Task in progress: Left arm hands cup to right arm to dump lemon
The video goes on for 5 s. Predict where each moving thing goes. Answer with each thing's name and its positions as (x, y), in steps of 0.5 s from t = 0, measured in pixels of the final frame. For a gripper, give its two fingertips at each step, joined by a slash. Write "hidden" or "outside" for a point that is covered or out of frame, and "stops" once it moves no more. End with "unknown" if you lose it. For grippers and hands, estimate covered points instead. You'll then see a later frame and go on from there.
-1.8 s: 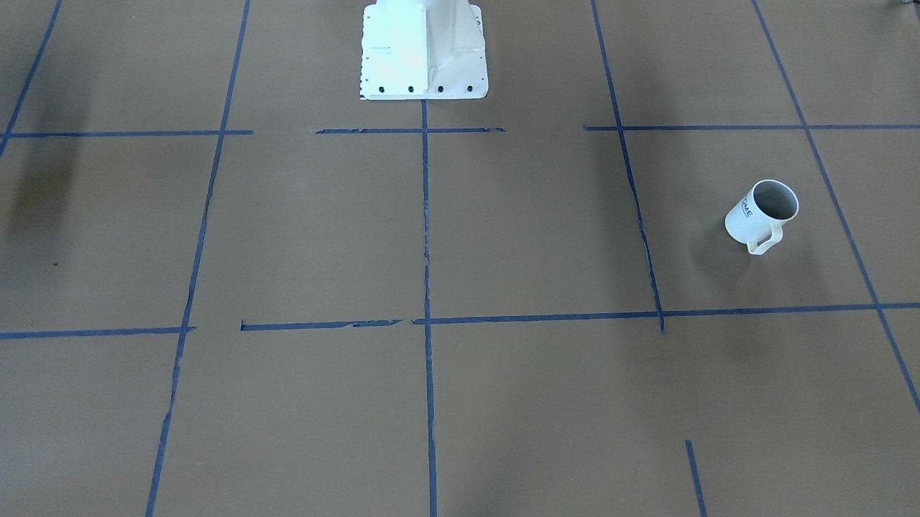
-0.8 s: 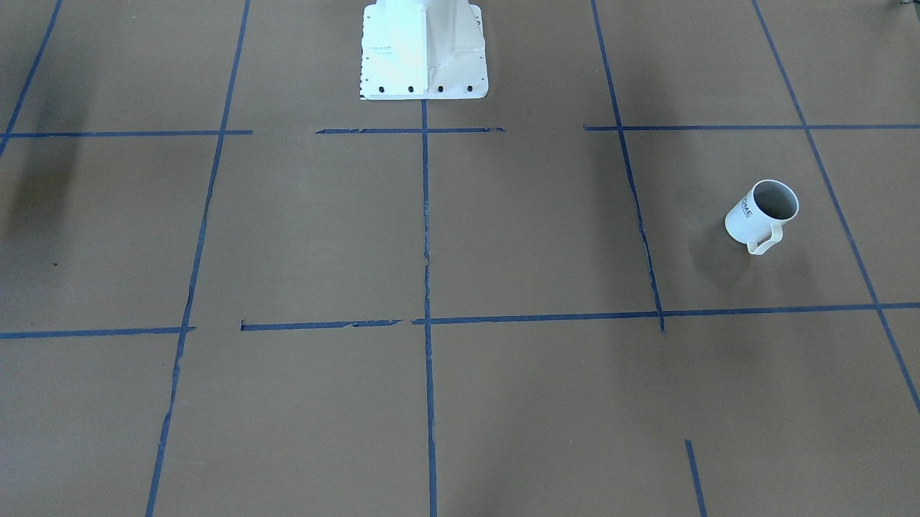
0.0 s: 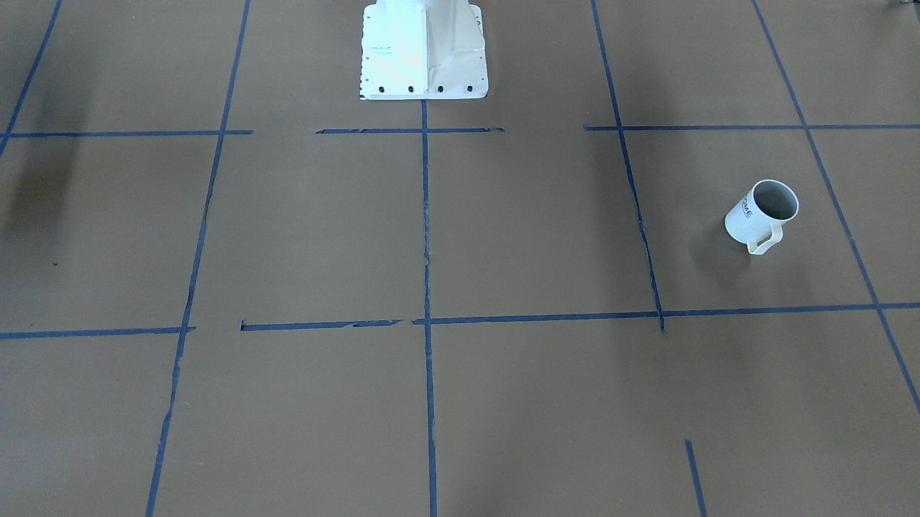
white mug: (762, 215) (762, 215) (762, 215) (762, 215) (759, 216) (726, 224) (693, 233) (589, 226) (486, 217) (470, 218) (454, 219)
yellow lemon: hidden hidden hidden hidden hidden hidden hidden hidden (485, 217) (470, 218) (455, 219)
robot's left gripper: outside outside/(903, 142) (861, 179)/(814, 179) (819, 201)/(774, 201) (803, 202)/(768, 202) (777, 205)/(775, 205) (706, 222)/(704, 222) (563, 209)/(561, 210) (499, 201)/(497, 202) (486, 208)/(483, 209) (478, 201)/(475, 202)
robot's right gripper: outside outside outside outside outside outside outside (61, 192)/outside (277, 207)/(217, 236) (406, 163)/(352, 188) (435, 164)/(381, 184)

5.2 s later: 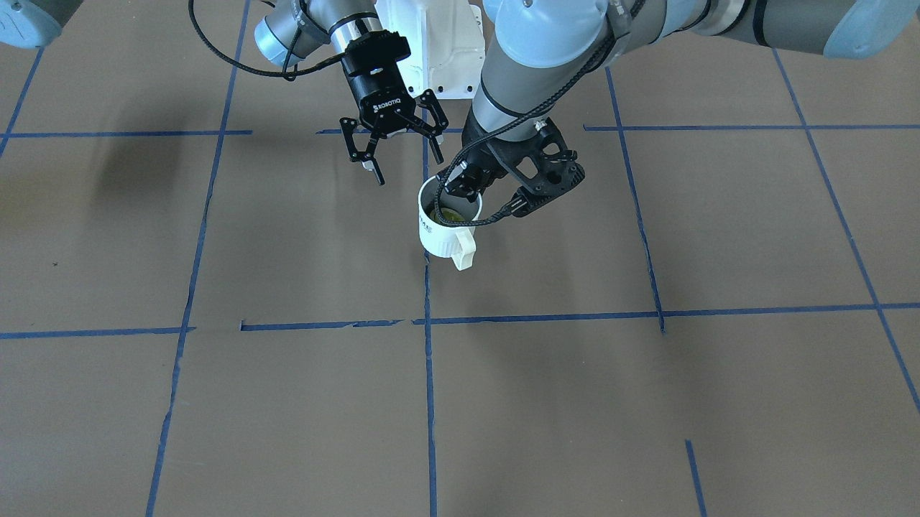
white mug: (448, 220) (438, 208) (428, 197) (420, 184) (414, 172) (413, 170) (399, 165) (366, 159) (313, 153) (149, 147) (63, 144)
yellow lemon: (450, 220) (439, 208) (428, 197) (420, 184) (414, 172) (413, 170) (400, 166) (367, 161) (339, 157) hidden hidden
robot's left gripper: (471, 196)/(468, 197) (451, 181)/(449, 182) (447, 171)/(445, 172) (441, 158)/(439, 159) (436, 150)/(433, 151) (434, 147)/(431, 148) (438, 140)/(426, 145) (470, 110)/(416, 129) (481, 115)/(427, 135) (497, 122)/(445, 143) (508, 128)/(457, 150)
robot's right gripper: (439, 165)/(385, 185) (445, 165)/(391, 185) (444, 169)/(390, 187) (443, 171)/(389, 189) (443, 171)/(389, 189) (441, 173)/(389, 190) (440, 175)/(392, 191) (425, 174)/(377, 190) (317, 151)/(266, 172) (160, 140)/(111, 163) (29, 172)/outside

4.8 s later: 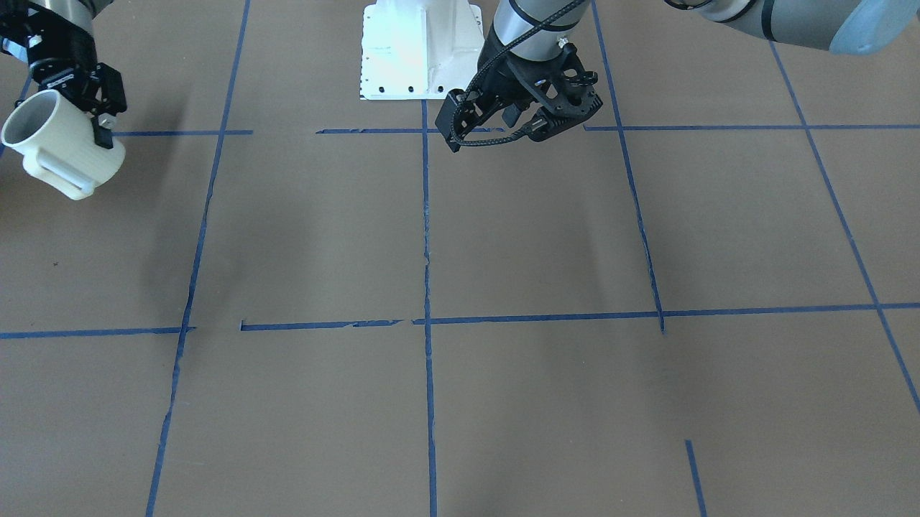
robot's right gripper: (83, 156)/(36, 176) outside outside outside outside outside outside outside outside outside outside

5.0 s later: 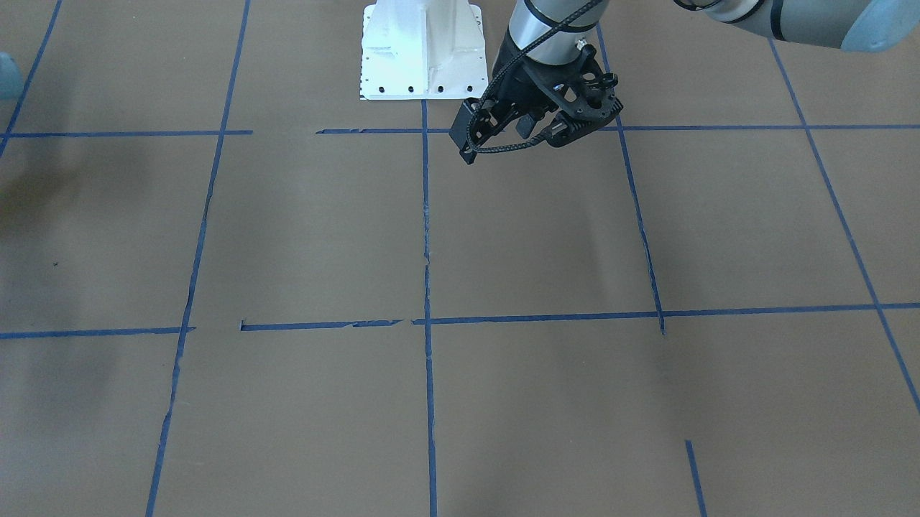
white mug: hidden (37, 244) (148, 239) (274, 233) (363, 226) (384, 216) (403, 207) (404, 205) (405, 203) (404, 199) (403, 193)
robot's left gripper: (518, 136)/(466, 159) (523, 142)/(471, 165) (520, 147)/(466, 168) (488, 155)/(428, 173) (461, 168)/(399, 190) (462, 174)/(406, 198) (450, 166)/(400, 189) (442, 168)/(403, 186) (436, 174)/(413, 185) (427, 179)/(423, 180) (428, 173)/(425, 174)
robot's right gripper: outside (44, 231)/(30, 260) (237, 253)/(190, 278) (374, 241)/(321, 257) (424, 220)/(371, 232) (430, 214)/(377, 225) (431, 214)/(378, 224) (431, 213)/(378, 223) (433, 211)/(379, 222) (434, 211)/(381, 221) (420, 215)/(362, 222)

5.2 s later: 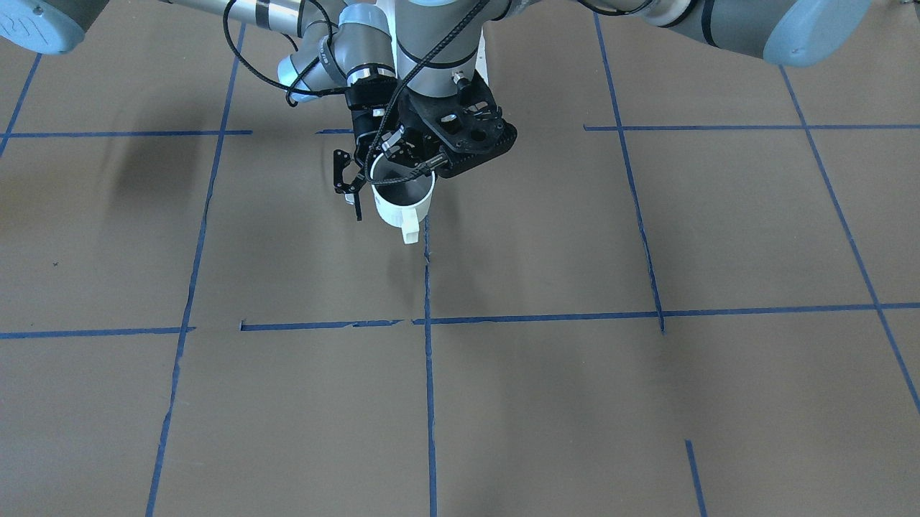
white mug: (402, 191) (471, 175) (540, 159) (614, 160) (693, 179) (771, 199) (781, 222) stops
robot's left gripper: (427, 170)/(424, 171) (429, 155)/(427, 156) (529, 140)/(527, 141) (690, 148)/(687, 148) (768, 179)/(765, 179) (804, 188)/(802, 188) (809, 209)/(808, 210) (810, 206)/(805, 208) (815, 198)/(792, 205) (862, 189)/(817, 188) outside/(884, 164)
robot's right gripper: (419, 214)/(362, 221) (424, 206)/(370, 213) (430, 196)/(373, 210) (351, 233)/(291, 254) (213, 263)/(149, 285) (156, 257)/(92, 280) (153, 257)/(90, 280) (154, 258)/(90, 280) (141, 257)/(77, 279) (19, 238)/outside outside

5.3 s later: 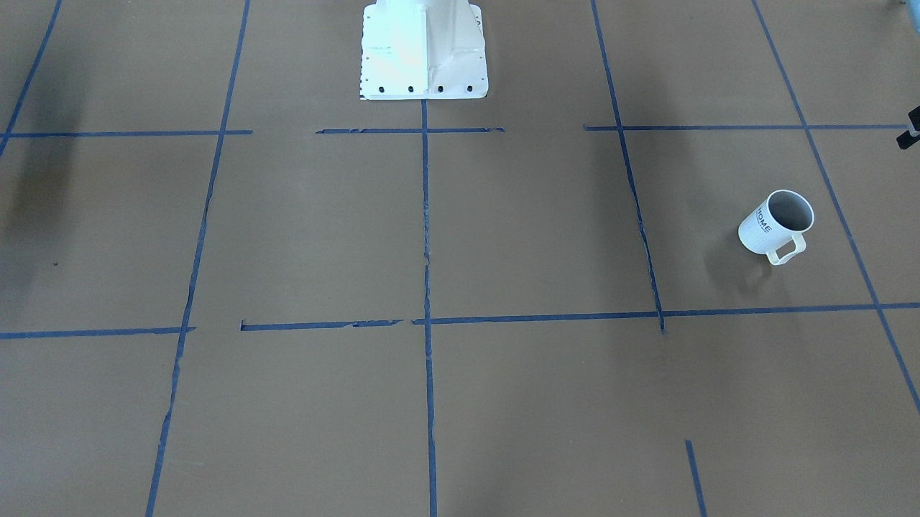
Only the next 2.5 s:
robot's left gripper: outside/(900, 144) outside outside outside outside outside

